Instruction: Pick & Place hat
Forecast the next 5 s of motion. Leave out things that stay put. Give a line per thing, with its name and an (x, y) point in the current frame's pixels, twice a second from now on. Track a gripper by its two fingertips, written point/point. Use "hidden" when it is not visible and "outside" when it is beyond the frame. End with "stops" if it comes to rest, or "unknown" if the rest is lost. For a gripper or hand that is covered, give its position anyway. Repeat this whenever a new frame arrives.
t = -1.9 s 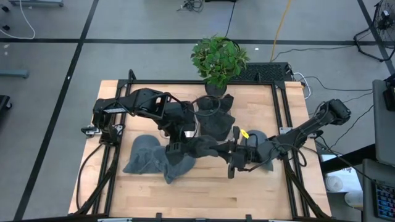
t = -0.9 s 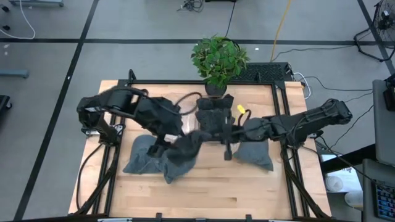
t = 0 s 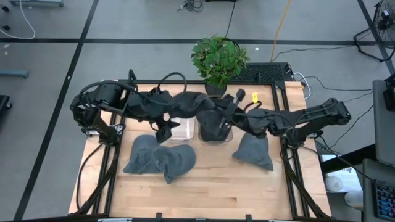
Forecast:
black baseball cap: (188, 105) (196, 103) (207, 100) (210, 95) (211, 88) (212, 86) (212, 89) (212, 96) (211, 109) (203, 125) (193, 141)
robot's left gripper: (175, 112)/(179, 124) (183, 113)/(189, 121) (189, 116)/(196, 117) (195, 119)/(203, 119) (204, 105)/(209, 103) (205, 102)/(211, 98) (205, 95)/(210, 91) (208, 95)/(208, 95) (208, 106)/(208, 106) (191, 137)/(191, 137) (185, 140)/(185, 140)
robot's right gripper: (210, 103)/(210, 102) (208, 104)/(208, 104) (214, 108)/(214, 108) (214, 107)/(214, 107) (217, 97)/(217, 97) (219, 94)/(219, 94) (217, 102)/(217, 102) (215, 104)/(216, 103) (224, 127)/(230, 120) (243, 128)/(248, 121) (242, 145)/(241, 135)

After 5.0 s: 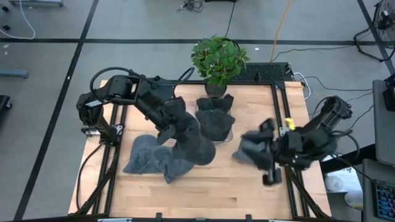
black baseball cap: (193, 141) (182, 147) (180, 150) (181, 154) (182, 154) (185, 149) (186, 152) (188, 151) (188, 149) (193, 146) (202, 142)
robot's left gripper: (185, 140)/(185, 140) (176, 150)/(175, 150) (168, 151)/(168, 151) (169, 149)/(168, 149) (171, 143)/(171, 143) (173, 139)/(172, 140) (176, 143)/(176, 143) (178, 141)/(178, 142) (178, 139)/(178, 139) (177, 136)/(174, 143) (172, 133)/(166, 151)
robot's right gripper: (242, 145)/(241, 135) (219, 138)/(218, 129) (204, 133)/(201, 122) (199, 120)/(196, 112) (196, 134)/(193, 128) (195, 137)/(192, 133) (195, 143)/(193, 140) (196, 145)/(195, 143) (195, 142)/(195, 142) (195, 138)/(195, 138) (200, 135)/(200, 135)

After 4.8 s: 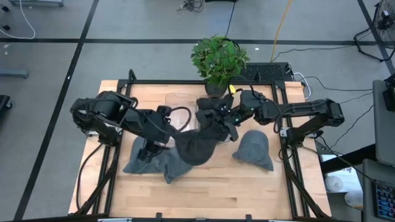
black baseball cap: (199, 144) (208, 139) (214, 132) (220, 125) (218, 120) (219, 122) (218, 123) stops
robot's left gripper: (175, 135)/(170, 149) (165, 124)/(161, 146) (163, 118)/(159, 140) (164, 119)/(160, 140) (164, 119)/(161, 139) (164, 118)/(161, 138) (164, 117)/(162, 137) (164, 117)/(162, 137) (164, 118)/(162, 137) (164, 122)/(161, 139) (163, 124)/(160, 141)
robot's right gripper: (198, 135)/(198, 135) (208, 130)/(208, 130) (217, 120)/(217, 120) (221, 121)/(221, 121) (220, 110)/(220, 110) (223, 122)/(223, 122) (220, 121)/(220, 121) (221, 120)/(220, 119) (225, 119)/(223, 117) (222, 122)/(219, 117) (223, 121)/(221, 113)

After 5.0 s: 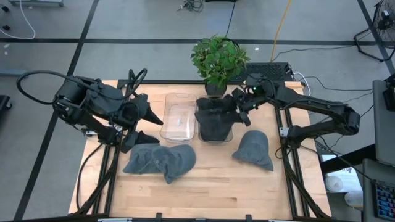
robot's right gripper: (223, 121)/(221, 113) (221, 125)/(219, 114) (228, 148)/(226, 142) (225, 155)/(225, 155) (219, 143)/(219, 143) (217, 124)/(217, 124) (214, 126)/(214, 126) (220, 118)/(220, 118) (227, 133)/(227, 133) (229, 156)/(229, 156) (243, 152)/(243, 152)

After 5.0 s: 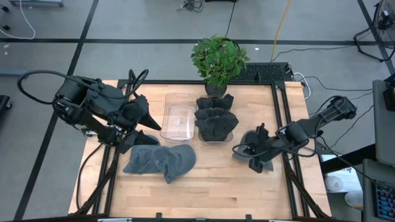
robot's left gripper: (161, 129)/(158, 143) (161, 129)/(158, 143) (161, 130)/(158, 144) (160, 134)/(156, 147) (159, 135)/(155, 148) (159, 135)/(155, 148) (158, 137)/(154, 150) stops
robot's right gripper: (243, 152)/(243, 152) (264, 160)/(264, 160) (263, 164)/(263, 159) (263, 162)/(263, 152) (262, 143)/(264, 134) (265, 128)/(267, 120) (269, 116)/(271, 108) (266, 122)/(268, 117) (264, 126)/(267, 122) (260, 129)/(263, 126) (261, 133)/(263, 129)

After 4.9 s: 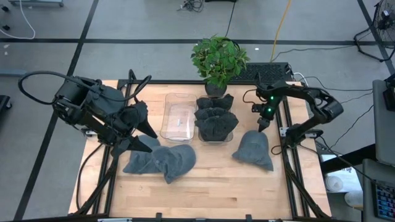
gray baseball cap: (253, 150) (253, 150) (251, 152) (253, 149) (249, 138) (251, 139) (232, 122) (214, 107) (193, 102) (195, 108) (197, 114)
robot's left gripper: (157, 138)/(152, 151) (157, 138)/(152, 151) (158, 134)/(154, 148) (159, 133)/(154, 147) (160, 132)/(155, 145) (159, 132)/(156, 145) (161, 129)/(158, 142) (163, 119)/(163, 132) (164, 108)/(167, 120) (165, 100)/(167, 113) (165, 104)/(164, 119)
robot's right gripper: (261, 131)/(263, 128) (260, 137)/(262, 134) (261, 137)/(261, 137) (266, 136)/(266, 136) (260, 126)/(260, 126) (260, 125)/(260, 125) (259, 123)/(259, 123) (239, 109)/(239, 109) (222, 112)/(222, 112) (225, 124)/(225, 124) (227, 128)/(227, 128)

